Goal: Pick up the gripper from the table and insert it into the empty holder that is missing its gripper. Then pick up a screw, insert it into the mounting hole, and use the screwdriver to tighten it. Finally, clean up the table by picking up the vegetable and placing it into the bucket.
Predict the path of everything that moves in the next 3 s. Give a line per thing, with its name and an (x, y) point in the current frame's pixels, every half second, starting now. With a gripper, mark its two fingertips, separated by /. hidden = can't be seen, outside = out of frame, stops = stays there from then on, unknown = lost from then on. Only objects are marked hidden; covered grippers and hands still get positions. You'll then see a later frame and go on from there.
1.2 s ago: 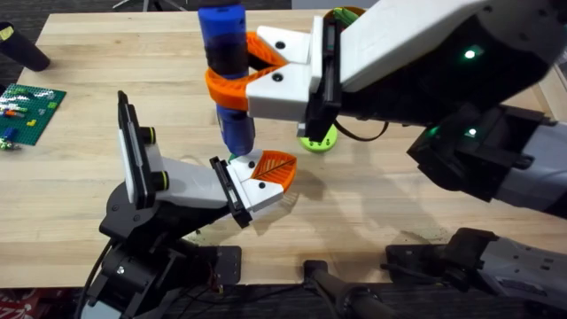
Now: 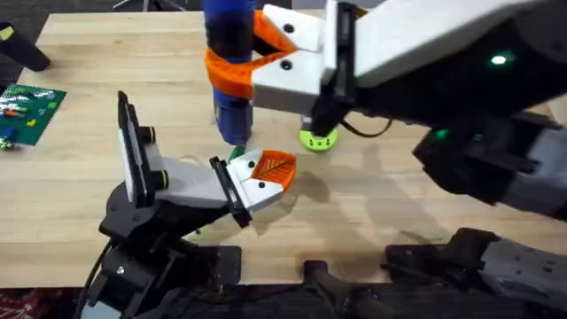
blue electric screwdriver: (231, 60) (252, 65) (242, 79) (241, 82) (239, 83) (244, 74) (271, 37)
right gripper: (207, 55)/(219, 24) (226, 61)/(240, 26) (219, 76)/(230, 43) (218, 77)/(227, 47) (216, 79)/(226, 49) (220, 68)/(233, 38) (240, 27)/(268, 0)

